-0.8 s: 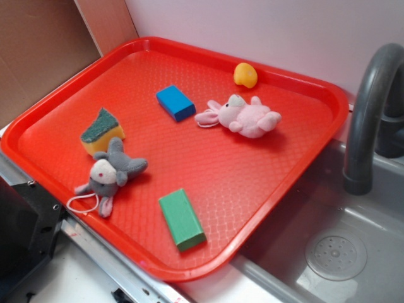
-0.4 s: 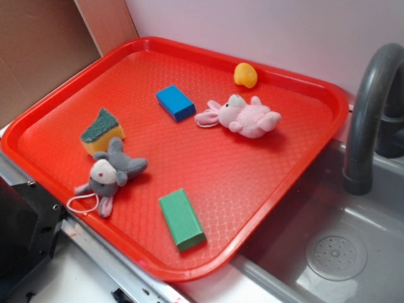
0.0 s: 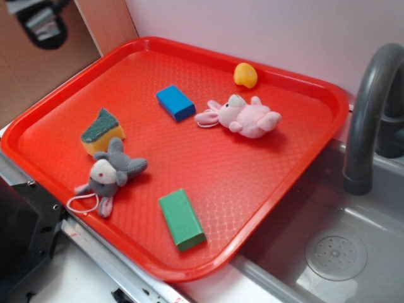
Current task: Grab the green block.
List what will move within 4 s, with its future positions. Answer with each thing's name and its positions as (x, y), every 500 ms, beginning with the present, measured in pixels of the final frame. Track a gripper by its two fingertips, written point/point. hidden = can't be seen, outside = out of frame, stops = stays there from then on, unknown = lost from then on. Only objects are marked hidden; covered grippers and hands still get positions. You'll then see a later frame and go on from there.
green block: (182, 220) (182, 220) (182, 220) (182, 220) (182, 220) (196, 223) (205, 222) (175, 129) (144, 37)
robot's right gripper: outside/(61, 34) (147, 44)/(121, 98) (176, 113)/(116, 150) (190, 158)/(129, 178) (192, 208)/(133, 225) (210, 228)/(155, 248) (210, 222)/(171, 240) (183, 104)/(164, 137) (146, 3)/(150, 30)

